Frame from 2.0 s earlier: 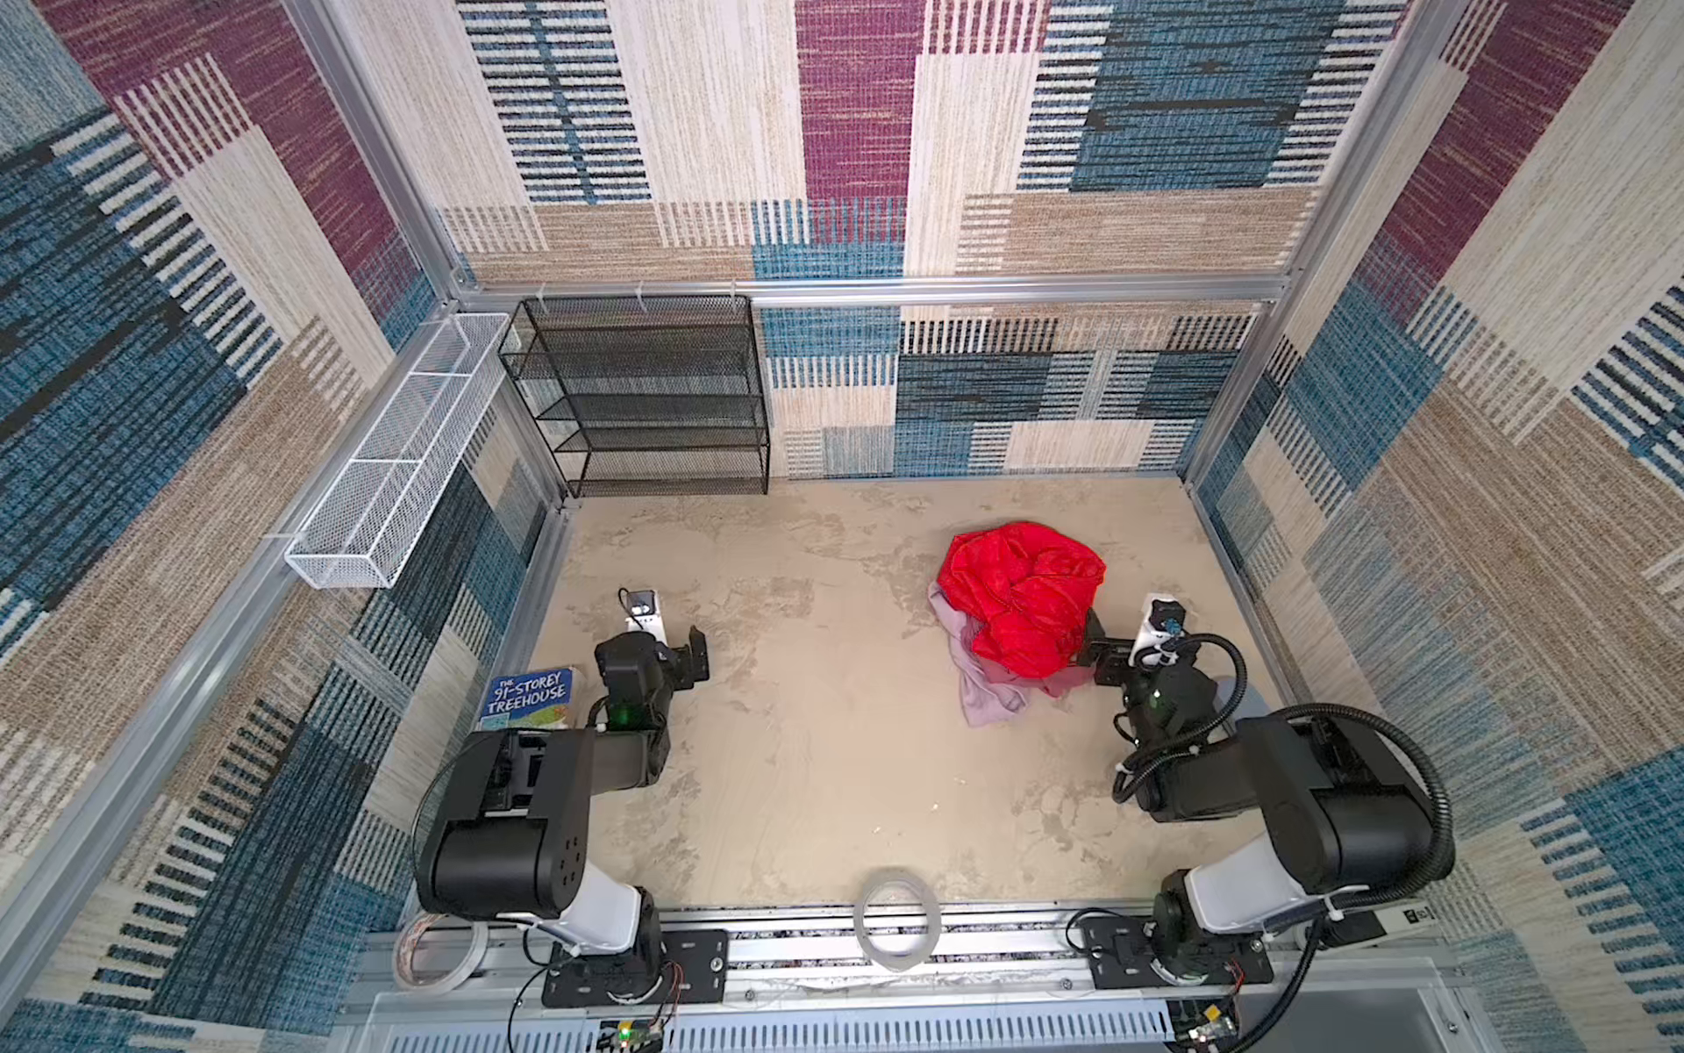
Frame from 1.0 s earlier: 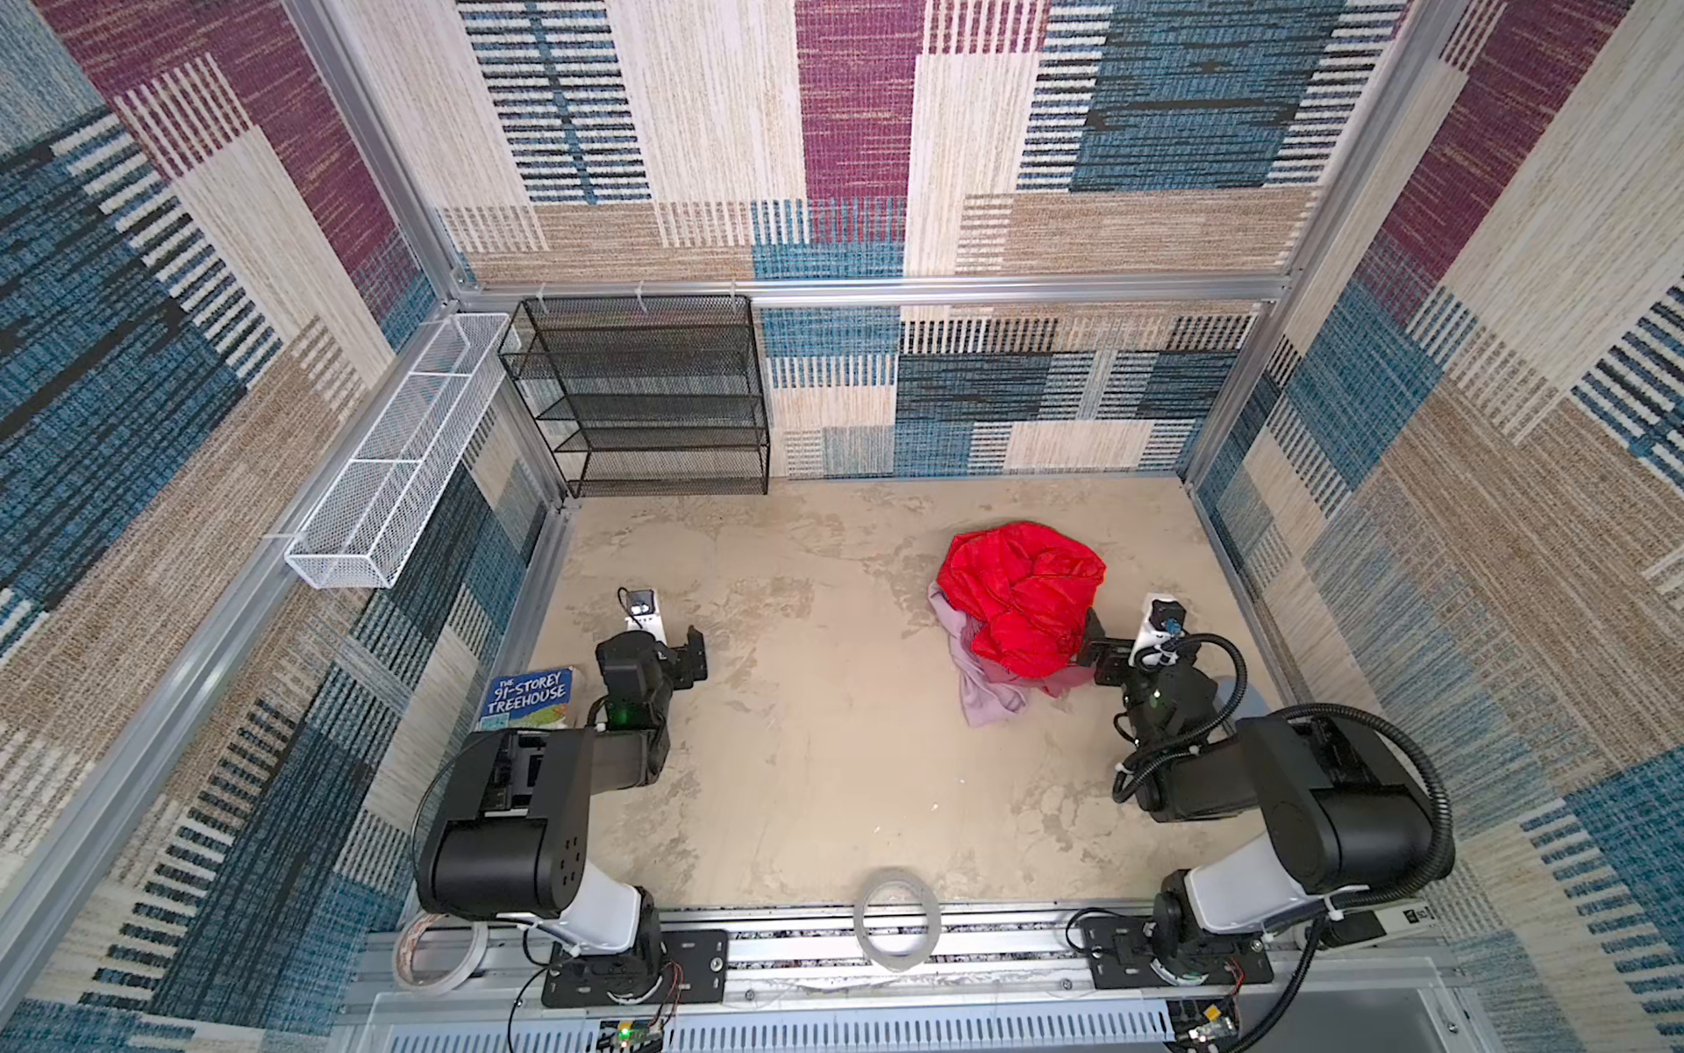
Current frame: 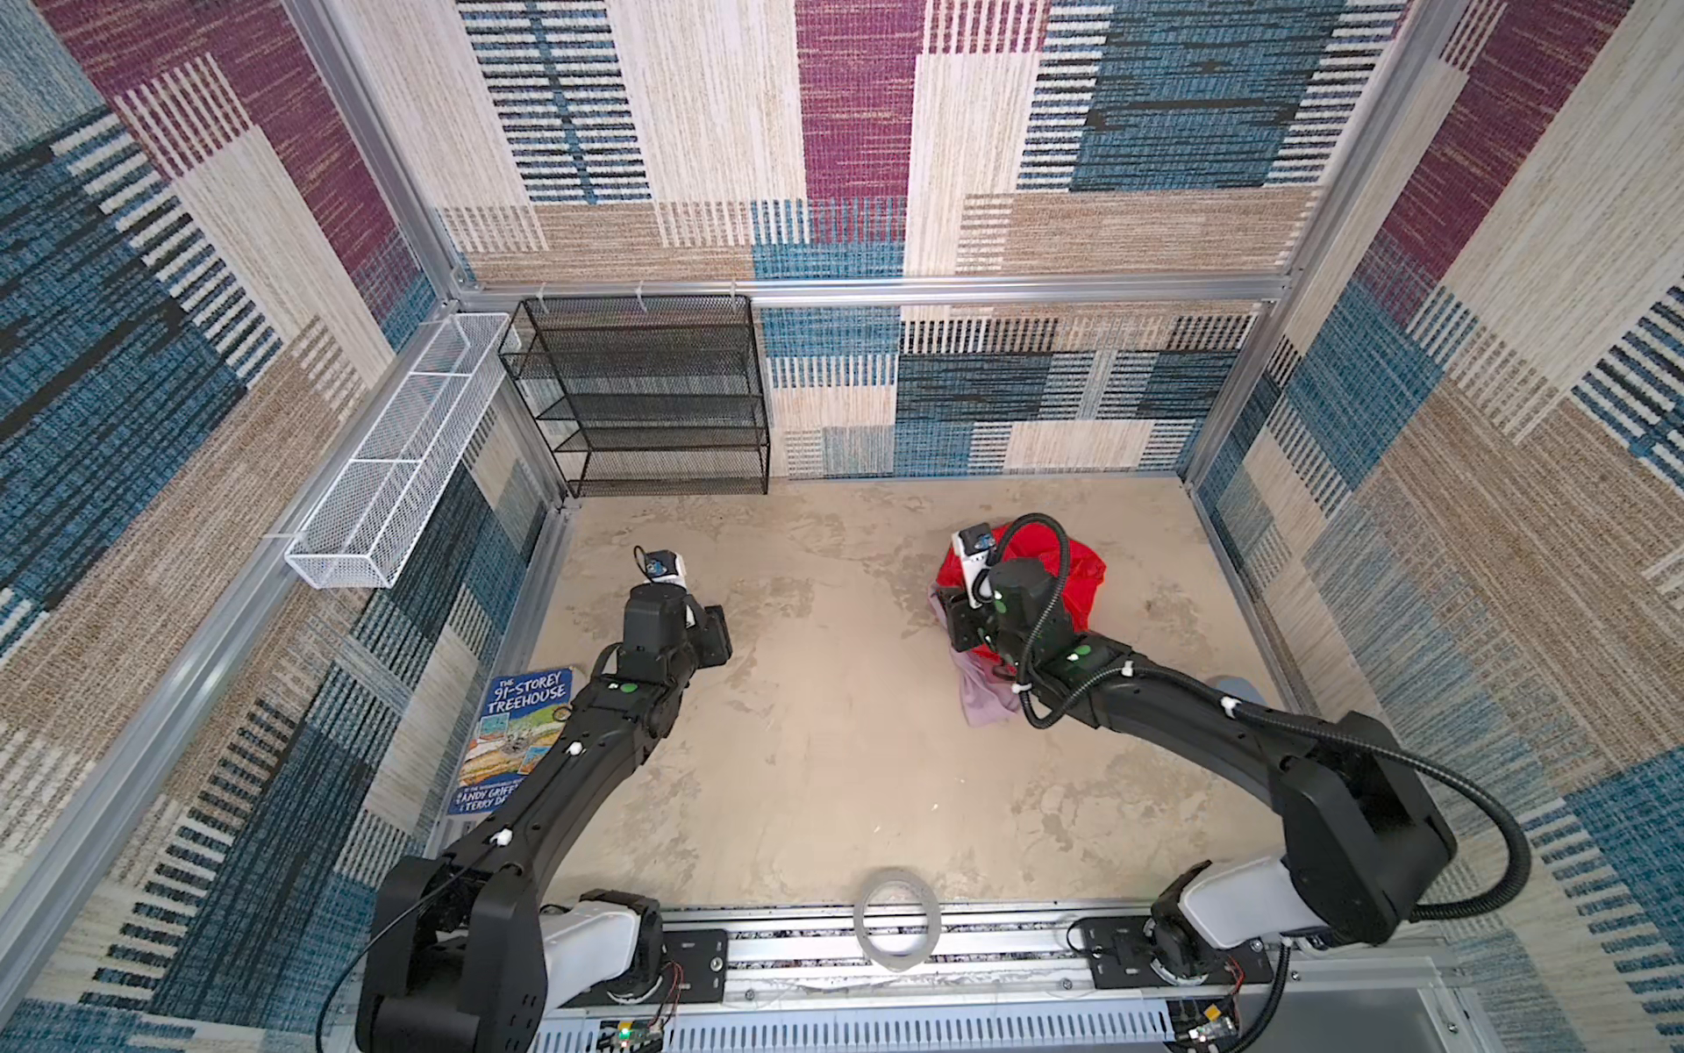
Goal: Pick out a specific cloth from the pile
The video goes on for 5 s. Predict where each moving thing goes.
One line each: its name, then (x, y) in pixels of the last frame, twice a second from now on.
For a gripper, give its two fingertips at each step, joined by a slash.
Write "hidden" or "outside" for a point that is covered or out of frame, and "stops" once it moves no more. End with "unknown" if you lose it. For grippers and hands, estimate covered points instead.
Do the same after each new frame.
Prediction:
light pink cloth: (981, 648) (981, 648) (981, 648) (981, 648) (981, 648) (981, 648) (989, 650) (996, 622) (1004, 596) (1008, 560) (986, 497)
red cloth: (1024, 595) (1024, 595) (1024, 595) (1026, 595) (1026, 595) (1026, 595) (1041, 595) (1067, 595) (1082, 597) (1085, 596) (1051, 604)
robot's left gripper: (680, 620)/(721, 613) (687, 627)/(728, 621) (689, 636)/(729, 629) (687, 636)/(727, 630) (687, 638)/(727, 632) (687, 638)/(728, 632) (684, 633)/(725, 628) (685, 629)/(725, 623) (684, 625)/(725, 619) (682, 606)/(723, 599) (673, 585)/(715, 577)
robot's right gripper: (941, 590)/(965, 582) (919, 606)/(936, 602) (933, 619)/(955, 613) (937, 612)/(955, 608) (941, 608)/(955, 604) (948, 610)/(950, 610) (970, 581)/(970, 581) (1024, 541)/(1024, 541) (1042, 497)/(1042, 497) (1047, 438)/(1047, 438) (1043, 366)/(1044, 366)

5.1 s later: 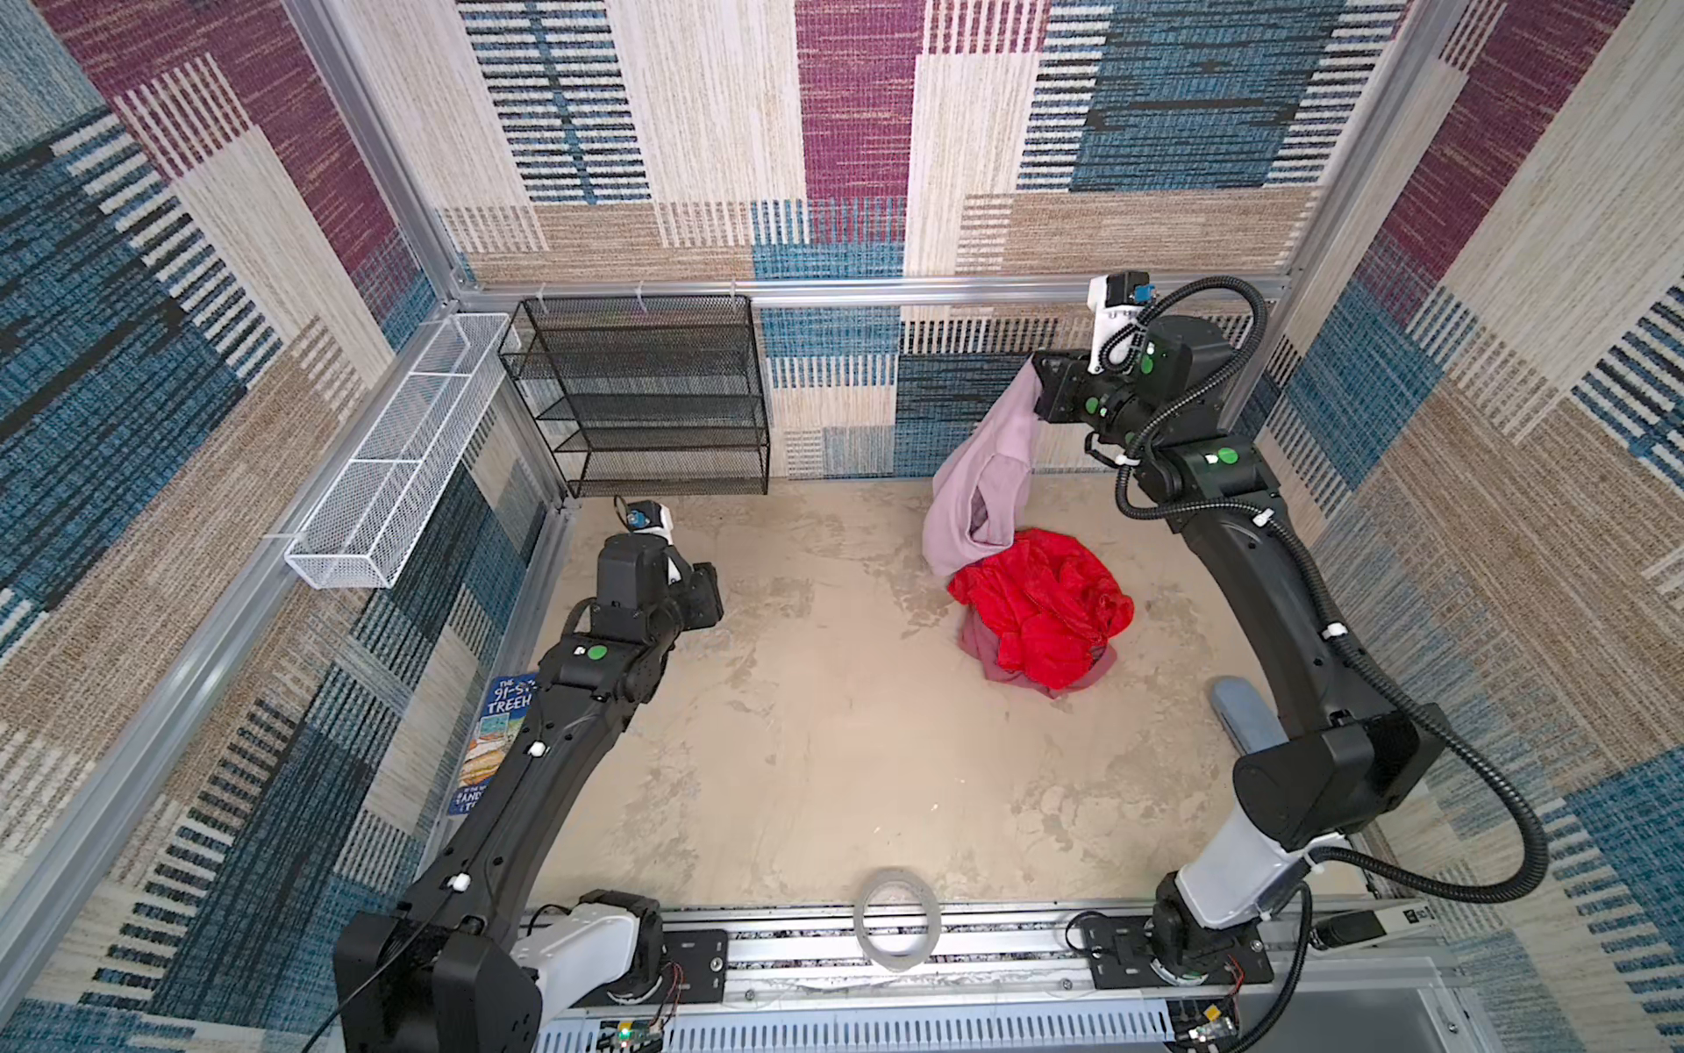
light pink cloth: (981, 484) (947, 461) (800, 521) (794, 561) (737, 612) (725, 630) (721, 650) stops
robot's left gripper: (671, 580)/(714, 572) (647, 570)/(693, 561) (611, 597)/(661, 586) (596, 620)/(647, 608) (588, 634)/(640, 622) (591, 635)/(642, 623) (620, 638)/(667, 627) (696, 655)/(734, 648) (715, 663)/(739, 659) (706, 666)/(721, 663) (712, 656)/(735, 651)
robot's right gripper: (1037, 356)/(1037, 356) (936, 325)/(936, 325) (830, 373)/(830, 373) (749, 435)/(749, 435) (679, 510)/(680, 510) (648, 554)/(657, 547) (690, 545)/(703, 538) (827, 586)/(844, 580) (865, 602)/(882, 597) stops

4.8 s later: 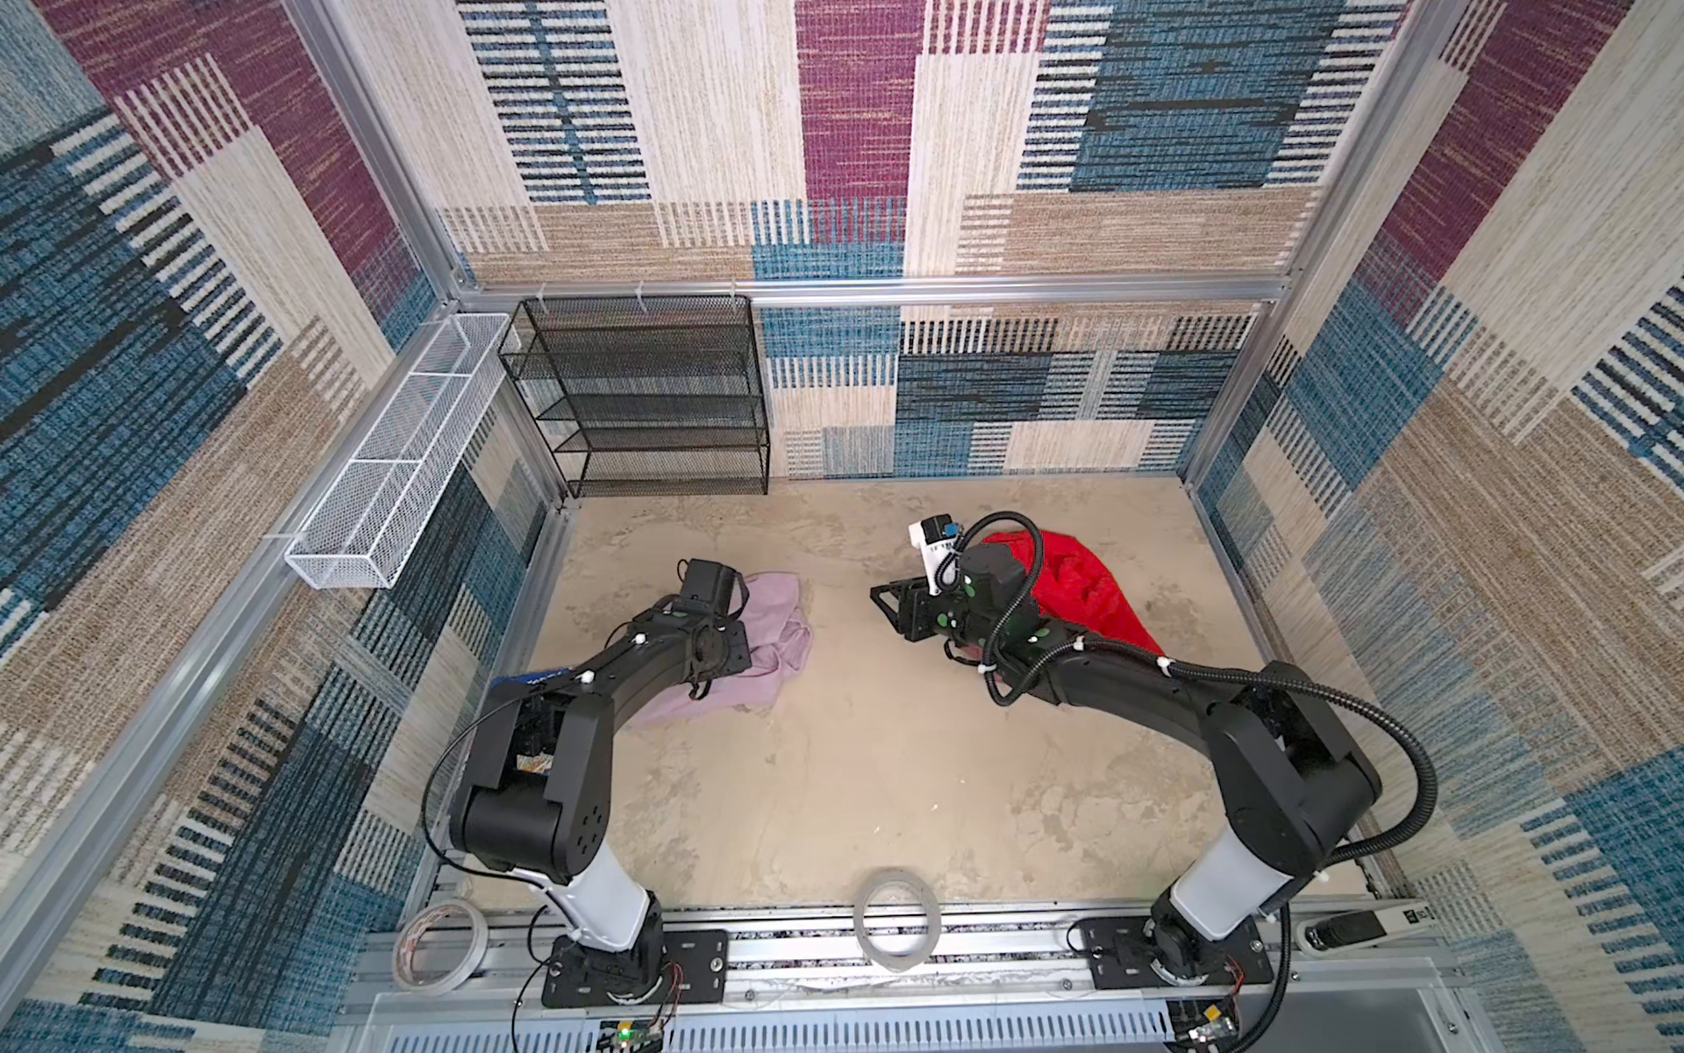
light pink cloth: (721, 650) (724, 648) (724, 646) (724, 645) (724, 645) (724, 645) (735, 618) (708, 574) (707, 623) (708, 643) (709, 644)
robot's left gripper: (713, 660)/(734, 655) (707, 649)/(731, 644) (705, 630)/(732, 624) (708, 632)/(735, 626) (713, 644)/(743, 638) (725, 631)/(727, 631) (714, 568)/(716, 567) (680, 514)/(682, 513) (696, 568)/(698, 567) (726, 604)/(728, 604) (689, 617)/(721, 605)

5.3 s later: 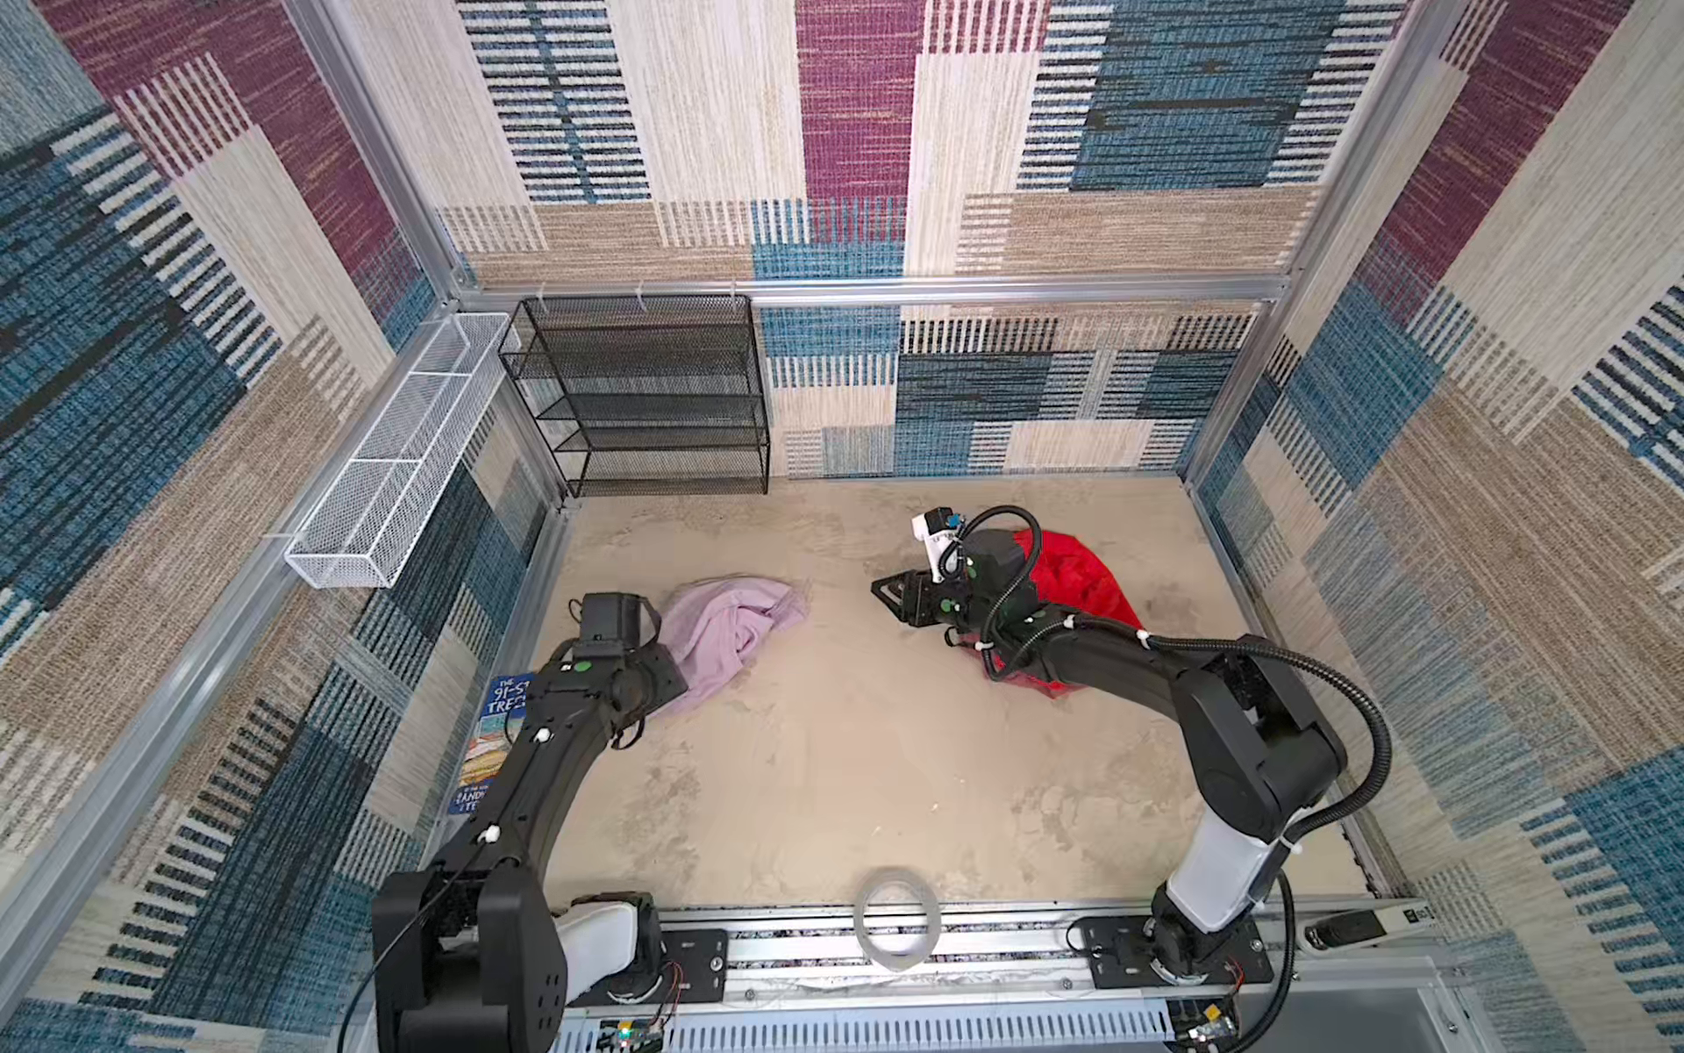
light pink cloth: (710, 640) (710, 640) (711, 639) (717, 634) (734, 623) (737, 621) (695, 617) (664, 611) (639, 607) (622, 604) (618, 603)
robot's left gripper: (640, 697)/(674, 676) (625, 730)/(651, 698) (633, 704)/(637, 698) (635, 651)/(636, 649) (734, 582)/(735, 581) (775, 609)/(776, 609) (724, 607)/(725, 607) (684, 602)/(687, 600) (649, 593)/(660, 580) (656, 585)/(686, 556) (632, 639)/(696, 617)
robot's right gripper: (873, 588)/(887, 586) (871, 588)/(885, 586) (868, 580)/(882, 579) (867, 578)/(882, 576) (876, 585)/(891, 583) (882, 585)/(897, 584) (882, 582)/(898, 581) (883, 578)/(898, 578) (886, 570)/(903, 570) (915, 562)/(940, 561) (1042, 576)/(1105, 578)

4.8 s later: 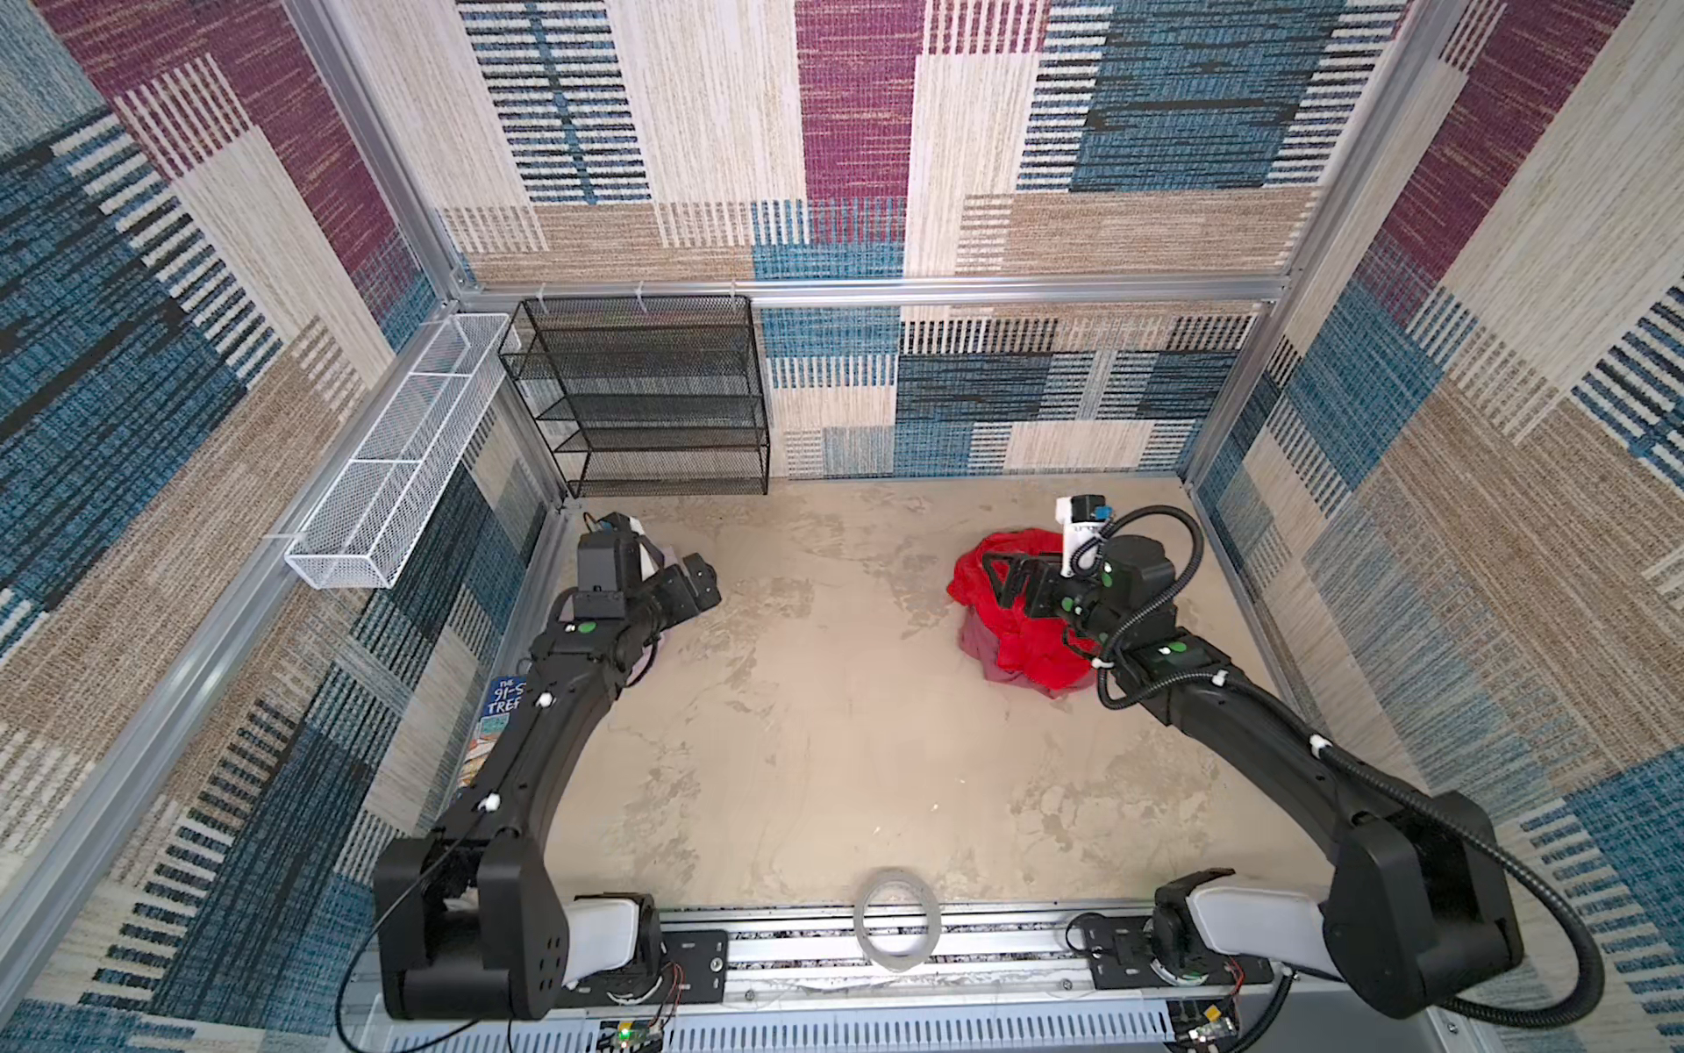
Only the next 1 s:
robot's left gripper: (652, 601)/(710, 573) (619, 654)/(686, 640) (636, 639)/(701, 636)
robot's right gripper: (984, 558)/(1036, 558) (1077, 629)/(1145, 633) (1089, 611)/(1159, 617)

